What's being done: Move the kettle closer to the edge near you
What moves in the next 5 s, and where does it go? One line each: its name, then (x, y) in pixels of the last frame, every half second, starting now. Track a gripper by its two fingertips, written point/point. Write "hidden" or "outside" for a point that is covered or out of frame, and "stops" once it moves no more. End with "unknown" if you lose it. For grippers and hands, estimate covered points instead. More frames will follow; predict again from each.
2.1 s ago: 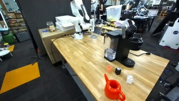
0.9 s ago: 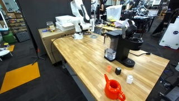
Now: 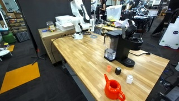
black robot gripper: (165, 18)/(174, 17) (163, 22)/(171, 22) (160, 22)/(168, 22) (159, 22)/(168, 23) (157, 24)/(166, 26) (153, 29)/(162, 32) (152, 30)/(161, 34) (151, 37)/(160, 45) (146, 46)/(157, 58) (145, 47)/(156, 59) (143, 52)/(148, 65)

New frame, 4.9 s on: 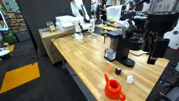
black robot gripper: (145, 51)/(151, 64) (137, 54)/(139, 67) (135, 56)/(135, 69) (134, 57)/(135, 72) (135, 57)/(134, 72) (137, 57)/(133, 70) (138, 60)/(132, 71) (139, 63)/(131, 72) (138, 62)/(130, 72) (135, 69)/(126, 79) (132, 74)/(124, 85)

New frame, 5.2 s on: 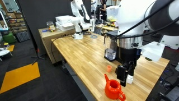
black robot gripper: (131, 75)/(123, 86) (131, 76)/(123, 86) (133, 81)/(124, 91) (134, 86)/(125, 96) (134, 87)/(125, 97) (131, 85)/(121, 93) (128, 89)/(117, 97) (127, 91)/(116, 98) (125, 95)/(119, 100) (123, 97)/(121, 98) (123, 96)/(121, 98)

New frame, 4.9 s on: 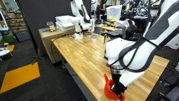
red kettle: (113, 89) (115, 88) (119, 89) (124, 89) (126, 89) (126, 89) (126, 89) (126, 86) (127, 89) (128, 93) (126, 95)
black robot gripper: (123, 97)/(121, 98) (125, 95)/(123, 97) (130, 94)/(129, 96) (136, 92)/(136, 95) (138, 91)/(138, 94) (138, 91)/(138, 94) (137, 90)/(138, 93) (139, 85)/(140, 87) (140, 87)/(142, 90) (142, 90)/(144, 92) (140, 92)/(142, 94)

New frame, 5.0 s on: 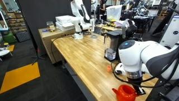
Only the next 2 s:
black robot gripper: (140, 92)/(142, 94) (137, 92)/(139, 95) (133, 88)/(140, 97) (136, 86)/(143, 98) (145, 83)/(152, 95)

